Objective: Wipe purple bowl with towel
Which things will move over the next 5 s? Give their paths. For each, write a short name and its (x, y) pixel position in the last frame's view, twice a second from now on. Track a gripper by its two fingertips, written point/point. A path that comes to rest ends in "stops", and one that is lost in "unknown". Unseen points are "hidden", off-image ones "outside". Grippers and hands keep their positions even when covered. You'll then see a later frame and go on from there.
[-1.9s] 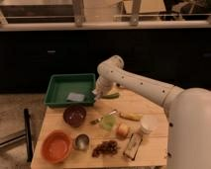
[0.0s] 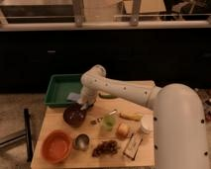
small white towel: (83, 105) (81, 106) (81, 105) (76, 108) (72, 113) (71, 116) (71, 115) (70, 119) (69, 124) (75, 122) (75, 116)
robot's right gripper: (86, 104)/(84, 103) (85, 104)/(83, 103) (85, 103)/(82, 103) (81, 106)/(78, 106) (76, 112)/(73, 112) (75, 115)/(72, 115) (75, 113)/(72, 113) (72, 115)/(69, 115) (72, 122)/(69, 122) (78, 119)/(75, 119) (78, 114)/(76, 114)

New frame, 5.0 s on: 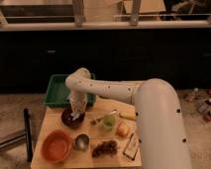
small white towel: (75, 116) (69, 114) (66, 118) (69, 124) (75, 124) (77, 119) (74, 115) (71, 118) (68, 122) (72, 125) (77, 121)
robot's right gripper: (78, 114)/(76, 114) (72, 110)/(69, 111) (68, 115)/(65, 115) (69, 122)/(66, 122) (76, 122)/(74, 123) (79, 117)/(76, 117) (76, 113)/(73, 114) (70, 113)/(67, 114) (68, 120)/(65, 121) (72, 123)/(70, 123) (79, 120)/(76, 121)

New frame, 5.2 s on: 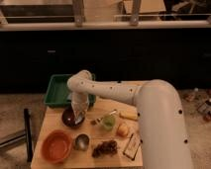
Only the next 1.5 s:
small white towel: (79, 120) (76, 115) (71, 115) (68, 120)
robot's right gripper: (80, 117)/(78, 118) (78, 113)/(76, 113) (72, 112)/(69, 113) (70, 118)/(67, 118)

